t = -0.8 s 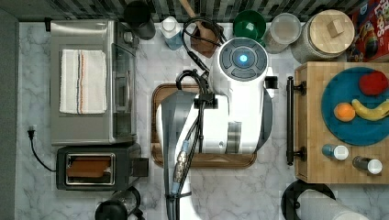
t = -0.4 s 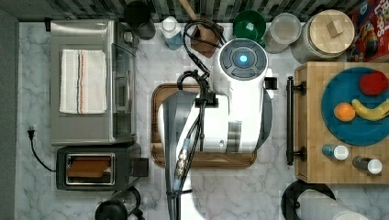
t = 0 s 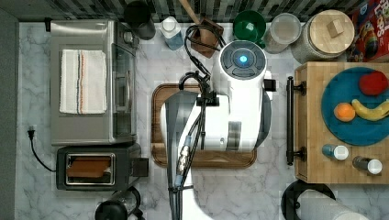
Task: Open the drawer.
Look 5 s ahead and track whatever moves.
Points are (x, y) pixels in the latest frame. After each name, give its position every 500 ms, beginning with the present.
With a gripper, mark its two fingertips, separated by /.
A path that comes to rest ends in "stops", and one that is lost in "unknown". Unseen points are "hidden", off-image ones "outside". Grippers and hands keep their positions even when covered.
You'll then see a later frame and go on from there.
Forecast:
gripper: (234, 113)/(212, 93) (243, 102)/(217, 85) (272, 100)/(244, 89) (293, 99)/(265, 93) (299, 96)/(271, 93) (313, 101)/(285, 97) (312, 109)/(286, 105) (299, 116)/(273, 112) (300, 110)/(274, 106) (300, 111)/(275, 106) (297, 121)/(272, 115)

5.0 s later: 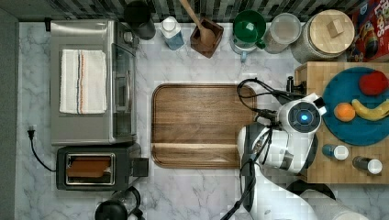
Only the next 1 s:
wooden drawer with black handle: (333, 122) (319, 122) (305, 122)
gripper: (297, 121)/(272, 115) (293, 121)/(269, 114) (272, 111)/(247, 107)

